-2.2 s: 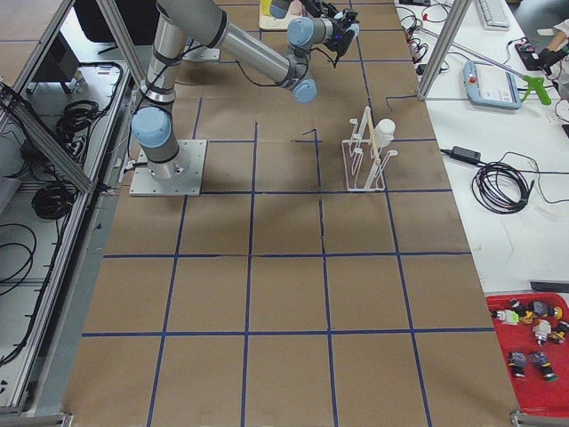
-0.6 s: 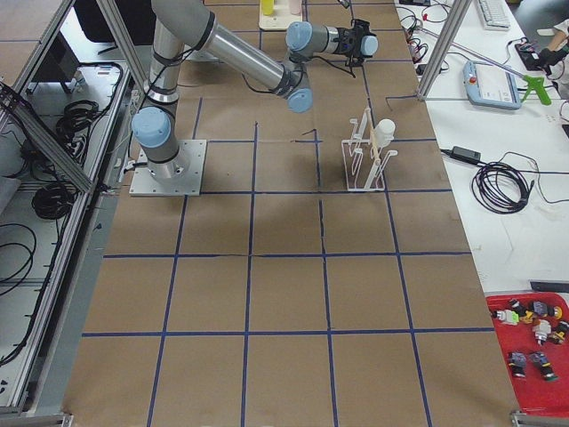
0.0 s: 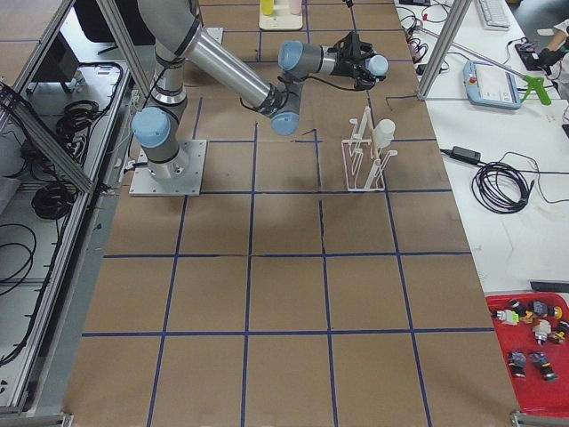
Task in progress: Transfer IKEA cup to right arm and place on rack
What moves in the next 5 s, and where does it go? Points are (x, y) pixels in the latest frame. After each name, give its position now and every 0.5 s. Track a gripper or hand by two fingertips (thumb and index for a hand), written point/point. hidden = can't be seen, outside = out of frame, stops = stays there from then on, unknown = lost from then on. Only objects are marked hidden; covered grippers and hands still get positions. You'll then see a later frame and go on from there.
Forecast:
light blue cup: (376, 67) (383, 96) (391, 116) (399, 127) (403, 136) (402, 139) (401, 142) (399, 145) (394, 153) (389, 160) (389, 160)
robot's left gripper: (347, 3)/(352, 8) outside outside stops
robot's right gripper: (385, 61)/(386, 79) (392, 92)/(394, 108) (401, 113)/(405, 128) (408, 120)/(413, 135) (412, 128)/(417, 143) (410, 131)/(415, 145) (409, 133)/(413, 148) (408, 137)/(412, 152) (407, 137)/(412, 153) (405, 133)/(411, 154) (409, 121)/(416, 142)

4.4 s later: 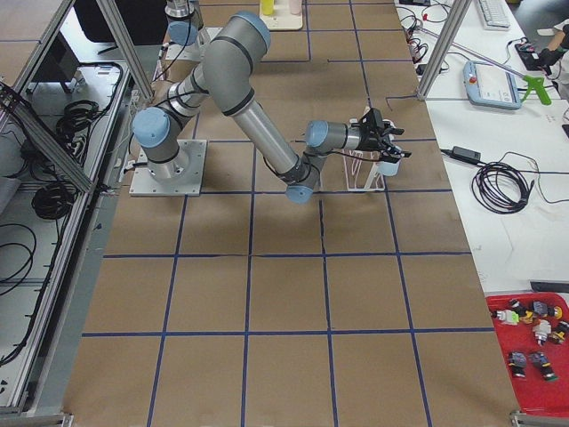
human hand: (552, 46)/(548, 49) (552, 46)/(548, 49) (552, 46)/(548, 49) (552, 46)/(548, 49) (552, 46)/(548, 49) (552, 46)/(548, 49) (552, 46)/(548, 49) (552, 46)/(548, 49) (552, 46)/(548, 49) (552, 46)/(548, 49) (547, 38)/(541, 38)
robot's right gripper: (405, 133)/(411, 154) (408, 123)/(415, 145) (410, 100)/(417, 122) (394, 70)/(400, 94) (362, 65)/(364, 90) (327, 80)/(325, 104) (300, 68)/(299, 90) (281, 55)/(281, 75) (279, 60)/(281, 78) (281, 60)/(282, 78) (288, 59)/(289, 77)

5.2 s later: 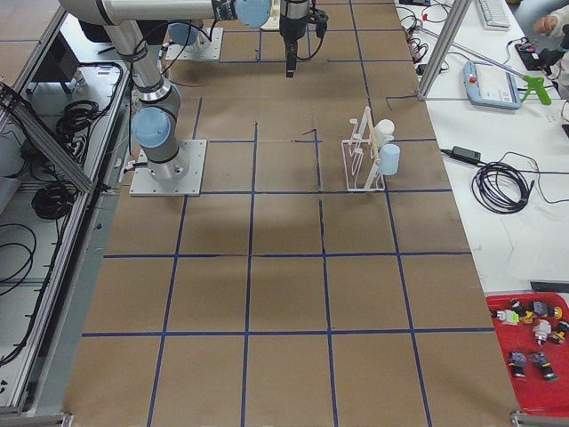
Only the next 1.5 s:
green-handled reacher tool: (494, 64) (495, 64) (499, 60) (504, 56)
human hand: (543, 32)/(536, 31) (519, 54)/(510, 60) (520, 54)/(511, 58) (522, 53)/(512, 56)

